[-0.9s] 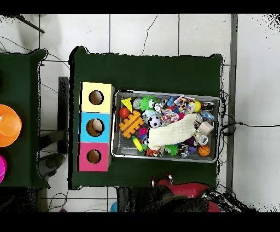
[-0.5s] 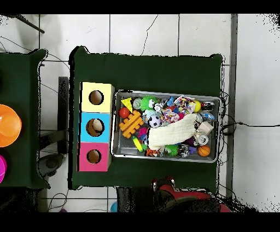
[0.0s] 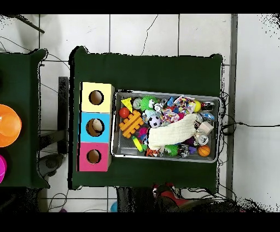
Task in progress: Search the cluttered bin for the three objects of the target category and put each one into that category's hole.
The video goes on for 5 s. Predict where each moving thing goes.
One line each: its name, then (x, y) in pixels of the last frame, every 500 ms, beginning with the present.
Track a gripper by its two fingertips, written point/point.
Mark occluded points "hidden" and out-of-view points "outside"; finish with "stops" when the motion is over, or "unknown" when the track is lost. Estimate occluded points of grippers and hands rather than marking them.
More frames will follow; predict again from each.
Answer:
gripper: (157, 182)/(165, 181) (162, 185)/(170, 185) (165, 189)/(173, 189) (165, 188)/(172, 187) (165, 187)/(172, 186) (166, 185)/(172, 184) (166, 186)/(173, 185) (166, 184)/(173, 184) (169, 186)/(176, 186) (179, 189)/(186, 189) (183, 188)/(191, 188)

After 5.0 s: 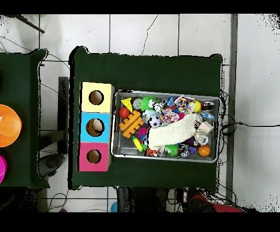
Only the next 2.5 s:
gripper: (184, 187)/(191, 187) (186, 180)/(194, 180) (184, 170)/(192, 170) (186, 162)/(194, 163) stops

